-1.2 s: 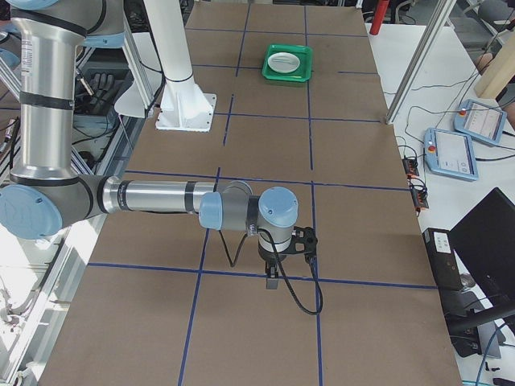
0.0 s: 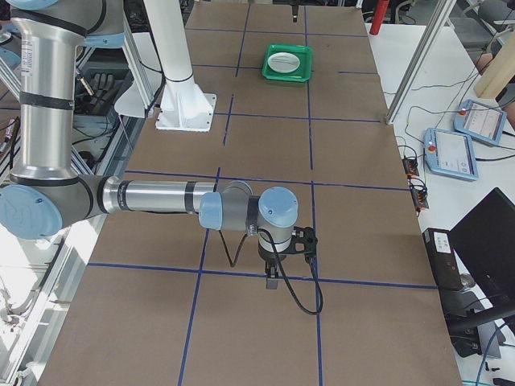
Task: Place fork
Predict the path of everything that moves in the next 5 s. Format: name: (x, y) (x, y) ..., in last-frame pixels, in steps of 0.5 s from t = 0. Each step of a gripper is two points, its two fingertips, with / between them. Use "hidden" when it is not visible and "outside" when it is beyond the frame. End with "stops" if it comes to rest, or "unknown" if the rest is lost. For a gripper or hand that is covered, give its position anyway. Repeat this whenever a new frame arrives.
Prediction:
pale green plastic fork: (284, 62) (284, 62) (284, 62) (284, 62) (284, 62) (284, 62) (284, 61) (284, 60) (284, 55) (288, 48) (291, 41)
right gripper: (295, 22)/(295, 18) (292, 39)/(292, 36) (289, 53)/(289, 50) (288, 61)/(288, 57) (287, 63)/(287, 60) (287, 63)/(287, 62) (286, 63)/(286, 61) (286, 61)/(286, 60) (286, 57)/(286, 55) (290, 49)/(290, 47) (293, 42)/(293, 40)

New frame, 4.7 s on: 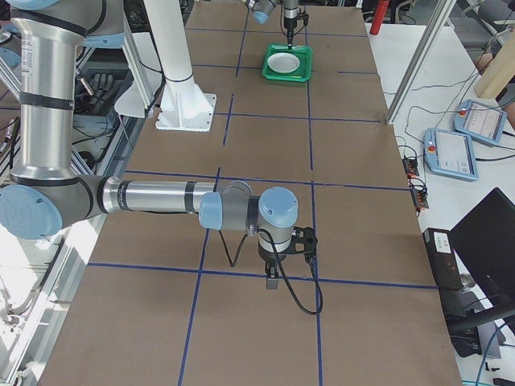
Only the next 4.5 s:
pale green plastic fork: (288, 47) (292, 38) (297, 29) hidden hidden hidden hidden hidden hidden hidden
right gripper: (290, 48)/(290, 47) (294, 39)/(294, 38) (298, 30)/(298, 28) outside outside outside outside outside outside outside

